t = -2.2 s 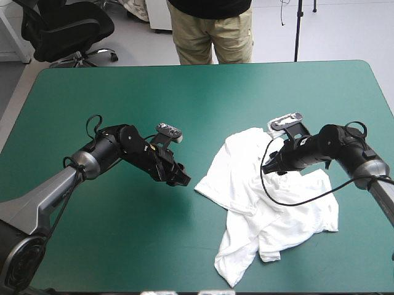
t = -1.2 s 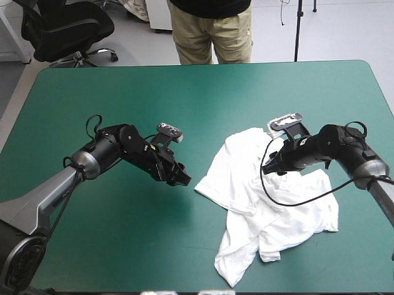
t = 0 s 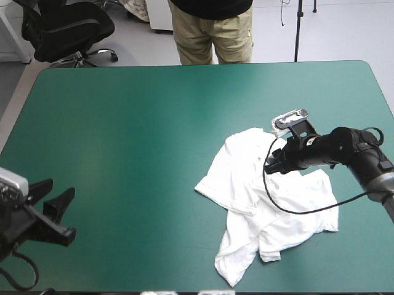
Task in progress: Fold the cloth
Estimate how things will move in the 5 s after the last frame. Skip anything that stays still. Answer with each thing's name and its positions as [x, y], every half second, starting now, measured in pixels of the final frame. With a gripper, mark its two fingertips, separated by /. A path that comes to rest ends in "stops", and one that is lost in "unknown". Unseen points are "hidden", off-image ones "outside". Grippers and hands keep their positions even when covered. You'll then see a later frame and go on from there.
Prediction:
white T-shirt: [267, 200] [267, 200] [267, 200] [247, 195] [202, 185] [186, 187] [173, 189] stops
left gripper: [52, 181]/[73, 189] [75, 222]/[91, 229] [77, 221]/[94, 229] [78, 221]/[94, 229] [78, 221]/[94, 229] [76, 221]/[93, 228] [74, 220]/[90, 226] [71, 208]/[89, 209] [82, 173]/[101, 172] [92, 168]/[106, 171] [102, 163]/[111, 169]
right gripper: [277, 171]/[275, 154] [284, 179]/[278, 162] [267, 192]/[271, 178] [241, 184]/[243, 181] [176, 179]/[177, 176] [174, 169]/[171, 160] [182, 157]/[176, 143] [234, 152]/[228, 134] [254, 181]/[247, 162] stops

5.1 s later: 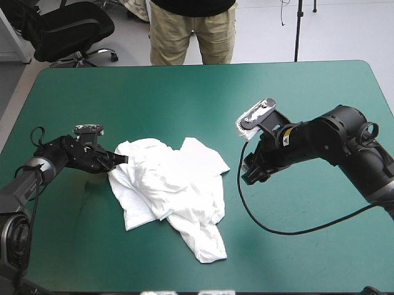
white T-shirt: [173, 189] [173, 189] [173, 189] [173, 189] [171, 158] [169, 126] [172, 127] [178, 151] [186, 159] [194, 159] [196, 161]
left gripper: [105, 162]/[112, 168] [110, 167]/[112, 169] [110, 167]/[112, 169] [110, 166]/[112, 169] [77, 105]/[80, 108] [43, 43]/[48, 46] [33, 13]/[38, 17] [38, 6]/[44, 10] [95, 42]/[99, 45] [119, 70]/[121, 73] [122, 80]/[128, 89]
right gripper: [252, 179]/[246, 161] [233, 162]/[228, 146] [222, 174]/[220, 160] [222, 172]/[223, 169] [251, 117]/[253, 114] [280, 63]/[283, 59] [293, 43]/[296, 39] [294, 48]/[298, 44] [260, 67]/[262, 64] [255, 80]/[256, 77] [262, 89]/[260, 78]

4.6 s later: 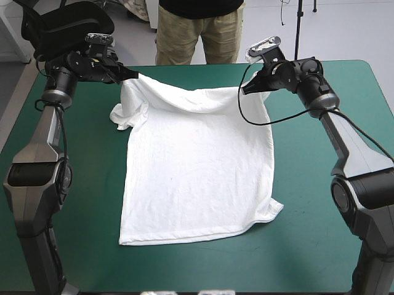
white T-shirt: [196, 159] [196, 162] [196, 162] [196, 162] [196, 162] [196, 162] [196, 162] [196, 162] [196, 161] [196, 148] [191, 114]
left gripper: [122, 75]/[124, 78] [122, 82]/[130, 92] [128, 93]/[136, 108] [121, 194]/[125, 213] [120, 220]/[128, 233] [122, 235]/[127, 241] [124, 237]/[127, 240] [125, 235]/[127, 238] [125, 227]/[128, 230] [121, 179]/[124, 182] [86, 76]/[90, 79]
right gripper: [256, 82]/[257, 79] [264, 91]/[261, 77] [285, 88]/[279, 74] [295, 143]/[286, 125] [295, 157]/[288, 140] [288, 185]/[284, 168] [279, 205]/[277, 192] [273, 211]/[272, 205] [272, 205]/[273, 201] [275, 171]/[277, 167] [292, 85]/[297, 80]

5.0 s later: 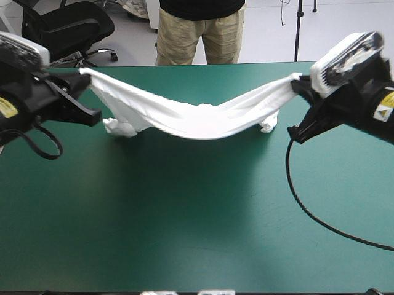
white T-shirt: [191, 113] [185, 102] [190, 79] [190, 49] [190, 67] [195, 113] [199, 142] [199, 148] [200, 150] stops
left gripper: [86, 74]/[90, 77] outside outside outside [117, 88]/[120, 90] [109, 155]/[112, 158] [103, 207]/[106, 210] [102, 221]/[105, 223] [109, 185]/[113, 191] [119, 136]/[123, 147] [126, 123]/[133, 133]
right gripper: [292, 84]/[297, 79] outside outside outside [266, 74]/[268, 71] [278, 151]/[279, 147] [289, 208]/[290, 204] [291, 217]/[292, 214] [290, 202]/[290, 193] [290, 181]/[287, 165] [288, 175]/[286, 157]

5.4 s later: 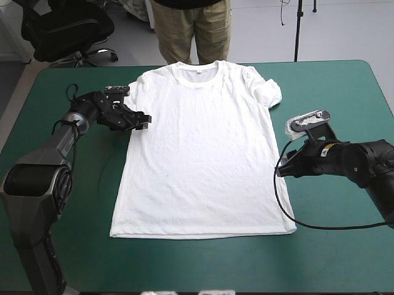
white T-shirt: [200, 153] [200, 153] [200, 153] [200, 153] [200, 150] [189, 108] [184, 67] [189, 69] [194, 103] [195, 128] [197, 148]
left gripper: [132, 121]/[142, 128] [137, 125]/[140, 128] [137, 125]/[140, 128] [137, 125]/[140, 128] [134, 114]/[137, 117] [96, 51]/[100, 53] [81, 15]/[85, 17] [98, 35]/[102, 36] [114, 105]/[117, 107] [114, 153]/[117, 155] [112, 180]/[115, 182]
right gripper: [288, 173]/[286, 155] [291, 150]/[288, 133] [275, 126]/[272, 113] [265, 121]/[265, 116] [264, 102]/[265, 99] [281, 58]/[284, 55] [283, 23]/[286, 19] [275, 38]/[278, 34] [274, 94]/[275, 90] [279, 140]/[279, 136] [285, 178]/[285, 175]

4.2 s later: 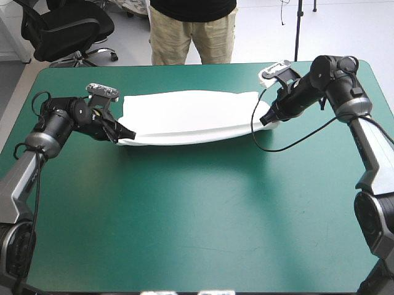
white T-shirt: [194, 117] [196, 138] [198, 158] [198, 162] stops
left gripper: [114, 139]/[118, 141] [113, 166]/[116, 168] [111, 192]/[114, 195] [114, 185]/[124, 196] [119, 140]/[127, 154] [105, 146]/[111, 158] [108, 154]/[113, 160] [120, 153]/[123, 155] [129, 146]/[133, 151] [135, 140]/[141, 149] [133, 148]/[141, 160]
right gripper: [276, 119]/[276, 116] [282, 158]/[282, 154] [287, 197]/[288, 193] [289, 189]/[284, 173] [296, 150]/[295, 134] [290, 152]/[287, 135] [288, 152]/[285, 134] [288, 152]/[286, 134] [289, 156]/[286, 138] [291, 164]/[287, 145] [293, 177]/[288, 158]

